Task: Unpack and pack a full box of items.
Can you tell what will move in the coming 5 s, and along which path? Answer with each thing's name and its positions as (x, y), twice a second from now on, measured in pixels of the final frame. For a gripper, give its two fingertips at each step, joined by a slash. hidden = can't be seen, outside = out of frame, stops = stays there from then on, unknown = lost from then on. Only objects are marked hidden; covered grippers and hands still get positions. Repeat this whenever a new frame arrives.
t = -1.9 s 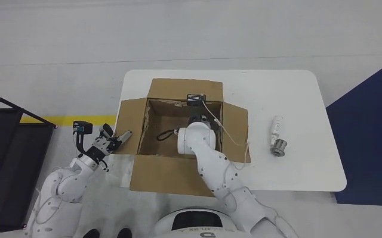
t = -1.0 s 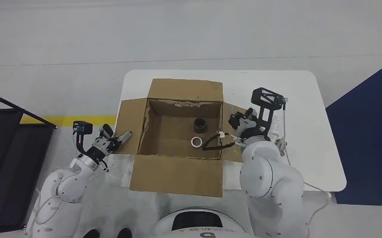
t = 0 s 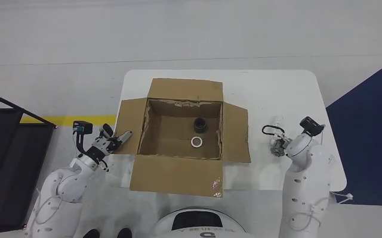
silver metal cylinder: (279, 148) (278, 149) (277, 150) (277, 150) (277, 150) (281, 153) (284, 149) (273, 135) (249, 131) (207, 128) (173, 132)
robot's right gripper: (280, 139)/(294, 151) (282, 143)/(292, 151) (289, 147)/(290, 148) (284, 145)/(296, 157) (279, 147)/(291, 160) (280, 150)/(290, 160) (286, 146)/(293, 156) (272, 127)/(273, 133) (256, 126)/(258, 130) (199, 120)/(204, 120) (167, 131)/(174, 128)

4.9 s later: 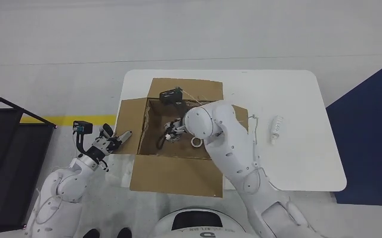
silver metal cylinder: (173, 131) (174, 135) (177, 140) (180, 143) stops
white bottle: (276, 130) (276, 130) (276, 130) (276, 130) (276, 130) (276, 130) hidden hidden hidden (220, 112) (174, 125)
robot's right gripper: (169, 129)/(176, 126) (171, 133)/(178, 130) (175, 134)/(185, 132) (171, 124)/(188, 121) (238, 124)/(268, 137) (262, 122)/(285, 134) (271, 120)/(289, 132) (272, 127)/(282, 133) (275, 117)/(280, 122) (208, 106)/(213, 108) (169, 125)/(176, 124)

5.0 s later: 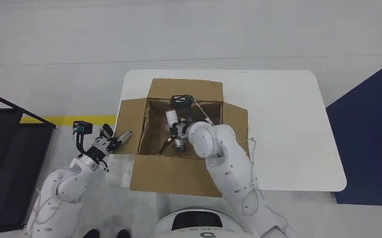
white bottle: (174, 125) (178, 129) (187, 130) stops
robot's left gripper: (108, 126)/(131, 132) (108, 126)/(131, 132) (108, 126)/(131, 132) (108, 126)/(131, 132) (108, 126)/(131, 132) (108, 126)/(131, 132) (108, 126)/(131, 132) (108, 126)/(131, 132) (108, 126)/(131, 132) (108, 126)/(131, 132) (69, 125)/(95, 122)
robot's right gripper: (169, 125)/(176, 124) (172, 128)/(187, 125) (163, 125)/(200, 119) (176, 121)/(212, 117) (239, 112)/(259, 124) (250, 122)/(254, 137) (285, 118)/(257, 132) (253, 115)/(241, 135) (261, 110)/(241, 128) (216, 108)/(212, 125) (192, 116)/(200, 131)

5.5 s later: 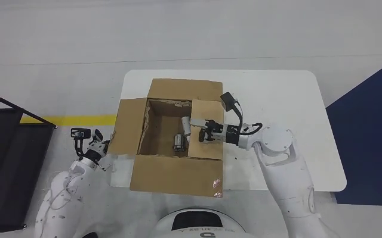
robot's left gripper: (97, 131)/(123, 134) (95, 116)/(117, 126) (122, 122)/(145, 138) (126, 125)/(149, 139) (129, 124)/(152, 139) (131, 124)/(155, 139) (122, 121)/(149, 133) (121, 121)/(147, 132) (105, 118)/(129, 129) (107, 131)/(127, 157) (121, 140)/(140, 171)
robot's right gripper: (189, 120)/(199, 132) (191, 127)/(200, 138) (203, 141)/(206, 146) (205, 145)/(209, 147) (235, 100)/(232, 113) (252, 73)/(244, 96) (235, 66)/(226, 89) (244, 70)/(221, 89) (215, 88)/(207, 106) (202, 97)/(201, 112) (203, 98)/(202, 114)

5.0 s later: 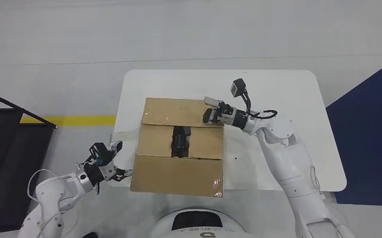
clear tape strip: (126, 135) (126, 135) (126, 135) (126, 135) (126, 135) (127, 134) (130, 119) (144, 116) (160, 117) (163, 123) (166, 128)
robot's left gripper: (121, 140)/(140, 171) (120, 124)/(142, 150) (124, 117)/(149, 138) (106, 113)/(132, 128) (101, 116)/(129, 131) (120, 121)/(145, 139) (106, 107)/(136, 120) (110, 96)/(142, 114) (142, 99)/(170, 125) (159, 103)/(162, 99) (157, 89)/(152, 76)
robot's right gripper: (203, 98)/(202, 114) (226, 92)/(215, 106) (241, 105)/(218, 116) (213, 100)/(209, 119) (211, 108)/(211, 125) stops

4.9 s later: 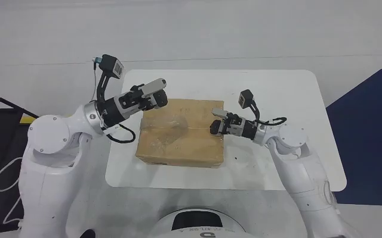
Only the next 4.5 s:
robot's left gripper: (165, 94)/(161, 81) (79, 88)/(90, 89) (102, 111)/(124, 119) (118, 113)/(141, 126) (121, 108)/(144, 121) (126, 110)/(149, 123) stops
robot's right gripper: (211, 109)/(212, 126) (211, 109)/(212, 126) (211, 109)/(212, 126) (211, 109)/(212, 126) (211, 109)/(212, 126) (211, 109)/(212, 126) (215, 99)/(216, 110) (168, 147)/(193, 123) (166, 144)/(195, 115) (164, 136)/(193, 112)

